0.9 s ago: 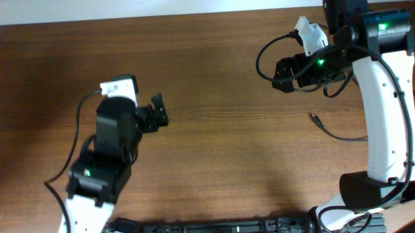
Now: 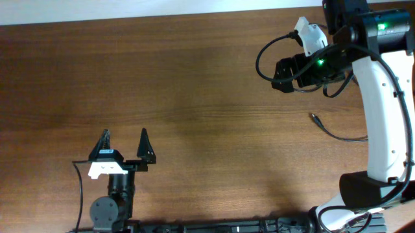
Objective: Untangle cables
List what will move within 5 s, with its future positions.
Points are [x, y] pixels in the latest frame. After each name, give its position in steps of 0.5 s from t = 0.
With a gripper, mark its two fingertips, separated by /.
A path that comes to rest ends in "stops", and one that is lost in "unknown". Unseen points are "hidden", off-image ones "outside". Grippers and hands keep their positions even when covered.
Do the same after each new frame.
robot's left gripper: [109, 129]/[143, 128] [113, 138]/[145, 135] stops
robot's right gripper: [274, 85]/[306, 78] [274, 85]/[306, 78] [274, 85]/[306, 78] [274, 85]/[306, 78] [274, 85]/[306, 78] [276, 85]/[309, 78] [280, 67]/[315, 58] [283, 74]/[320, 62] [275, 85]/[310, 70] [282, 107]/[321, 90] [281, 120]/[320, 104]

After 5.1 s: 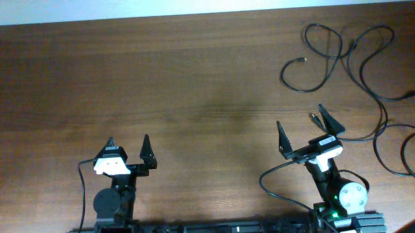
robot's right gripper: [279, 121]/[317, 105] [275, 133]/[309, 118] [273, 137]/[305, 123] [279, 133]/[312, 122] [290, 128]/[325, 123] stops

